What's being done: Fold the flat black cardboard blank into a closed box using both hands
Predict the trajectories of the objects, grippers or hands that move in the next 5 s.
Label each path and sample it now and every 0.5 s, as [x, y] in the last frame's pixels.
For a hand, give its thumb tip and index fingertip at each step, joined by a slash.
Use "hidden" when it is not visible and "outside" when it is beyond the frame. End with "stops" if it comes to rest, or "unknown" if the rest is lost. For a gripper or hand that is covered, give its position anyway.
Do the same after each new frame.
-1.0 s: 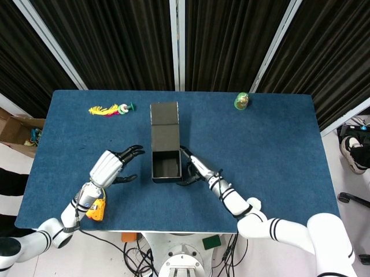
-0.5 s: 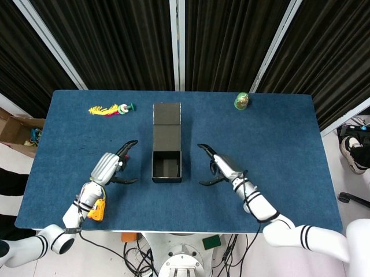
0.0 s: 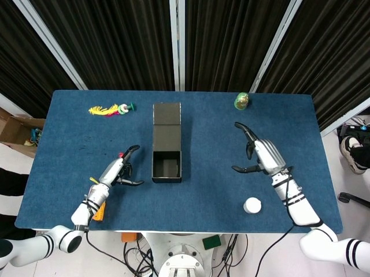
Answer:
black cardboard box: [167, 145] [167, 145] [169, 144] [174, 142] [180, 153] [178, 162] [169, 163] [162, 163] [165, 165] [165, 163] [162, 156]
left robot hand: [144, 182]/[140, 147] [154, 182]/[148, 148] [162, 181]/[154, 148] [168, 179]/[159, 147] [172, 183]/[166, 148] [166, 179]/[165, 144] [155, 174]/[159, 140] [147, 174]/[153, 138] [147, 181]/[146, 146] [136, 181]/[132, 145] [135, 180]/[131, 143]
right robot hand: [232, 167]/[235, 123] [235, 167]/[240, 125] [233, 166]/[238, 129] [216, 159]/[220, 133] [191, 143]/[185, 118] [179, 161]/[164, 126] [175, 174]/[161, 134] [175, 170]/[163, 132] [173, 173]/[158, 138] [172, 169]/[159, 146] [169, 165]/[160, 150]

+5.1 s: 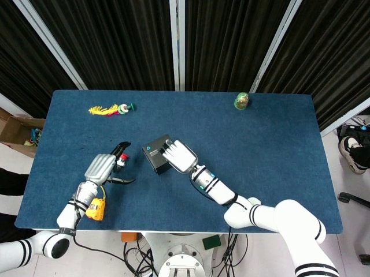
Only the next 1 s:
left robot hand: [136, 179]/[131, 143] [122, 174]/[117, 137] [62, 177]/[60, 142]
right robot hand: [168, 164]/[160, 151] [173, 160]/[162, 145] [249, 156]/[243, 122]

